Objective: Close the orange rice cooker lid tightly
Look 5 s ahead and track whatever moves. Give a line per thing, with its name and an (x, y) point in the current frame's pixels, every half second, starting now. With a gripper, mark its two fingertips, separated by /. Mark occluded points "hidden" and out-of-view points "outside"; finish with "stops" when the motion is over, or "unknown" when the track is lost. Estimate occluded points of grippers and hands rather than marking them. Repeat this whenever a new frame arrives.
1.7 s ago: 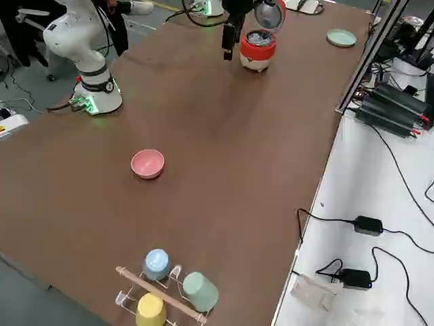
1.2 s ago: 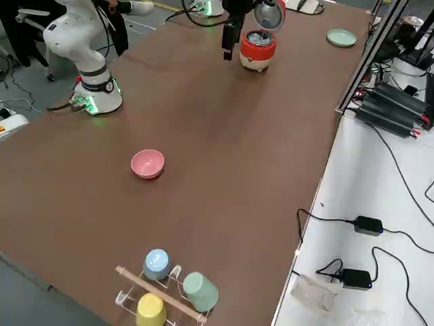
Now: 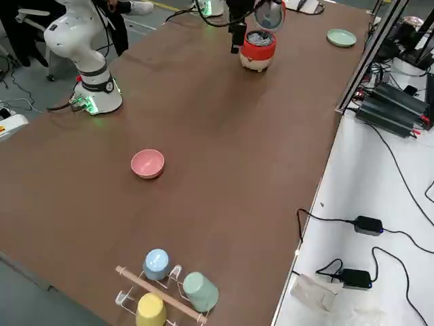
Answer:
orange rice cooker lid: (270, 14) (270, 14) (270, 14) (266, 22) (261, 33) stops
robot's left gripper: outside outside (281, 0)/(281, 0) (275, 9)/(275, 9) (270, 28)/(270, 28) (270, 35)/(270, 35) (269, 36)/(269, 36) (269, 36)/(269, 36) (273, 31)/(273, 31) (298, 5)/outside outside
robot's right gripper: (233, 52)/(231, 33) (256, 72)/(241, 54) (265, 78)/(246, 67) (265, 79)/(247, 72) (261, 69)/(245, 63) (256, 70)/(240, 63) (253, 64)/(242, 59) (255, 63)/(245, 57) (257, 65)/(247, 60) stops

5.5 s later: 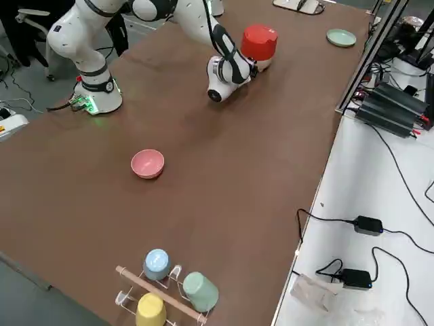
robot's right gripper: (257, 62)/(251, 59) (257, 62)/(251, 59) (257, 62)/(251, 59) (263, 67)/(250, 58) (269, 74)/(254, 66) (271, 85)/(254, 77) (278, 97)/(263, 84) (280, 102)/(270, 84) (277, 90)/(276, 70) (267, 86)/(269, 67) (256, 82)/(259, 63)

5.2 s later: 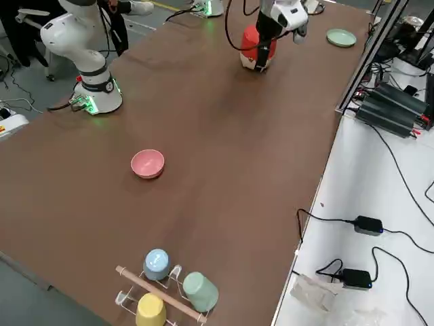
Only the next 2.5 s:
robot's right gripper: (256, 69)/(259, 50) (247, 59)/(250, 40) (229, 61)/(235, 45) (221, 71)/(229, 55) (215, 57)/(223, 42) (216, 57)/(224, 42)

